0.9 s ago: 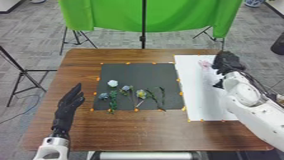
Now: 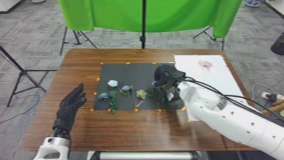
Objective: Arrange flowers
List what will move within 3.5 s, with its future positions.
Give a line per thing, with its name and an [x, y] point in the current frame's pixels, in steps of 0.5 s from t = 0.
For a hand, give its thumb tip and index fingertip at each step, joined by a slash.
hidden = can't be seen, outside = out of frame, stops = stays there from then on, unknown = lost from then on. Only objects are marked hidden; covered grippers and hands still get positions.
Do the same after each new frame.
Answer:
pink flower head: [205, 64] [205, 64] [205, 64] [205, 64] [201, 67] [181, 83] [172, 90] [169, 91]
right robot hand: [156, 85]/[155, 80] [162, 79]/[162, 72] [170, 74]/[171, 65] [189, 73]/[188, 66] [201, 75]/[198, 69] [182, 87]/[182, 81] [186, 84]/[187, 77] [207, 69]/[204, 61]

